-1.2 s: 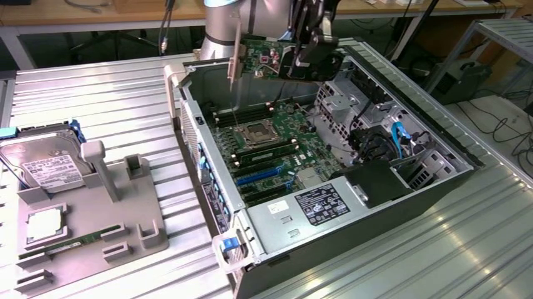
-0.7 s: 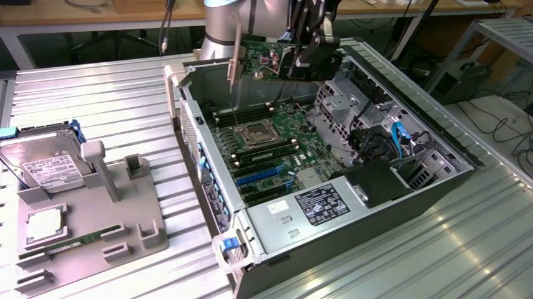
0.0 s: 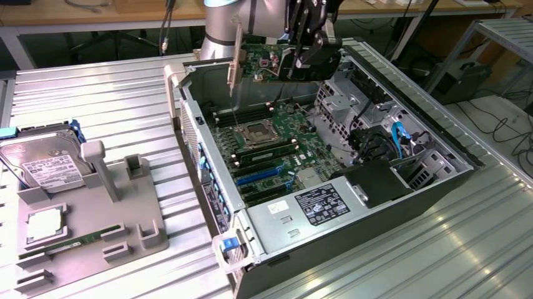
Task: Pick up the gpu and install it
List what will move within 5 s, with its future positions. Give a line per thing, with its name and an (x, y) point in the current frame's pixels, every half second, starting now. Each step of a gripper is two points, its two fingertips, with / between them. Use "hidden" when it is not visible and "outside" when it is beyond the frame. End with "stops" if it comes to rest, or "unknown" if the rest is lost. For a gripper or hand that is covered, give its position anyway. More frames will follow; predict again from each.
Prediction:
green graphics card: (285, 62) (284, 63) (284, 65) (283, 66) (282, 68) (282, 70) (281, 71) stops
gripper: (291, 68)/(295, 76) (290, 68)/(295, 76) (290, 69)/(294, 77) (289, 71)/(294, 78) (288, 73)/(294, 81) (288, 75)/(293, 82) (288, 75)/(293, 83) (287, 76)/(293, 84) stops

